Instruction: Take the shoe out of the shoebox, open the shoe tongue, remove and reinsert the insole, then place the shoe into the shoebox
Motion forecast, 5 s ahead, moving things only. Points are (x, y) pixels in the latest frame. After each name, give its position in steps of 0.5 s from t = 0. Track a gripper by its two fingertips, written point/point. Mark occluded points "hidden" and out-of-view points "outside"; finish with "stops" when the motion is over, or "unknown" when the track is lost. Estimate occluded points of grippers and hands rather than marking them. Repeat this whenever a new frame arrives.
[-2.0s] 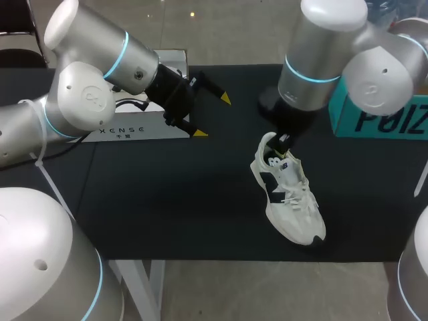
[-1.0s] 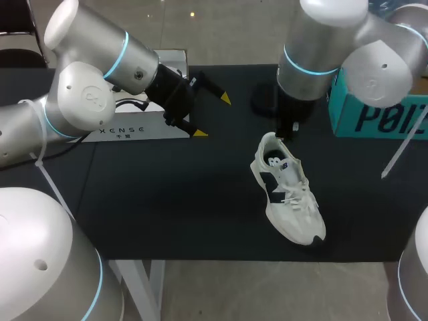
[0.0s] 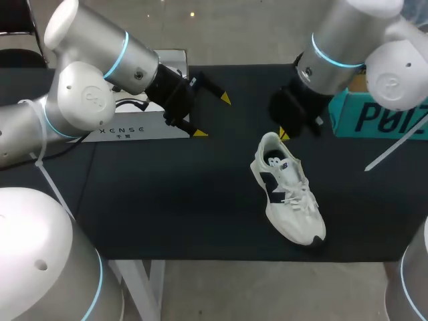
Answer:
white sneaker with black logo: (289, 191) (289, 191) (289, 191) (289, 191) (289, 191) (289, 191) (289, 191) (292, 191) (305, 173) (338, 130) (360, 104)
robot's right gripper: (285, 139)/(285, 139) (273, 131)/(273, 131) (271, 138)/(262, 128) (274, 144)/(265, 133) (279, 141)/(270, 129) (278, 145)/(269, 133) (276, 150)/(267, 139) (270, 145)/(268, 142) (273, 129)/(271, 126) (310, 76)/(308, 73) (328, 57)/(325, 54)

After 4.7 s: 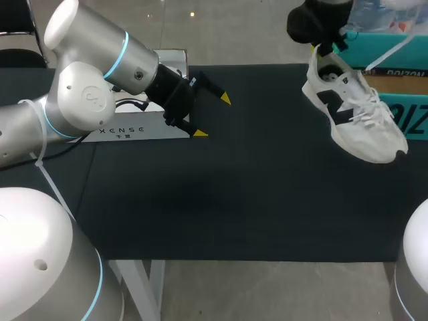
white sneaker with black logo: (355, 109) (364, 100) (372, 92) (378, 83) (374, 73) (362, 66) (372, 60) (366, 45) (382, 40) (401, 43) (408, 59)
robot's right gripper: (320, 58)/(318, 55) (328, 57)/(326, 54) (342, 48)/(340, 44) (381, 30)/(381, 28) (385, 23)/(385, 20) (388, 17)/(390, 15) (420, 25)/(423, 23) (423, 27)/(427, 26) outside outside outside

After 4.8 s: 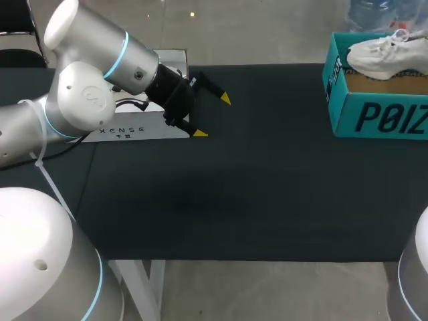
white sneaker with black logo: (407, 56) (408, 65) (409, 75) (409, 84) (409, 93) (408, 100) (406, 104) stops

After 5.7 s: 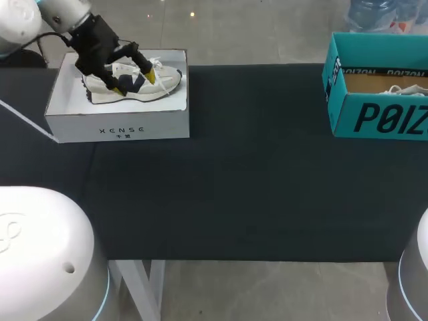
robot's left gripper: (153, 83)/(127, 95) (123, 68)/(96, 75) (109, 70)/(81, 80) (110, 72)/(82, 81) (108, 73)/(79, 81) (87, 73)/(58, 77) (82, 68)/(53, 65) (90, 65)/(62, 66) (99, 64)/(71, 66) (99, 69)/(72, 71) (97, 74)/(77, 76)

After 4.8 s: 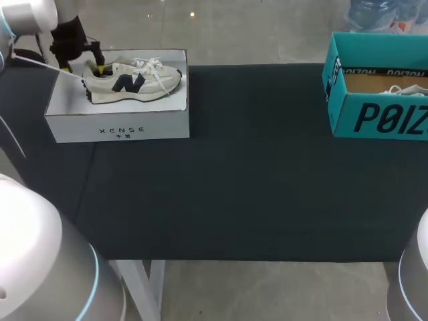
white sneaker with black logo: (132, 82) (133, 82) (132, 71) (132, 59) (152, 49) (185, 77) (213, 103) (241, 128) (268, 149) (272, 163) (274, 175)
robot's left gripper: (99, 72)/(72, 74) (92, 75)/(83, 76) (88, 73)/(85, 73) (87, 57)/(84, 57) (104, 44)/(101, 44) (131, 66)/(128, 66) (155, 114)/(152, 113) (184, 130)/(181, 130) (210, 136)/(207, 136) (217, 153)/(214, 153) (225, 162)/(217, 160)

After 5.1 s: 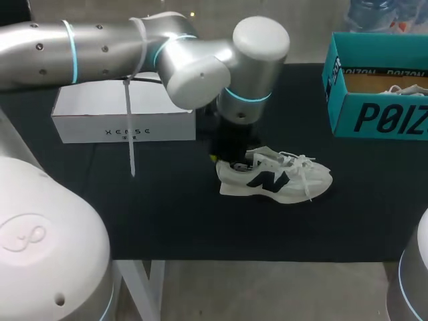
robot's left gripper: (229, 162)/(216, 159) (233, 135)/(200, 135) (194, 122)/(164, 135) (176, 128)/(147, 146) (174, 129)/(147, 149) (154, 138)/(132, 164) (135, 152)/(120, 182) (158, 161)/(148, 190) (188, 164)/(180, 193) (211, 160)/(204, 187) (224, 161)/(217, 187)

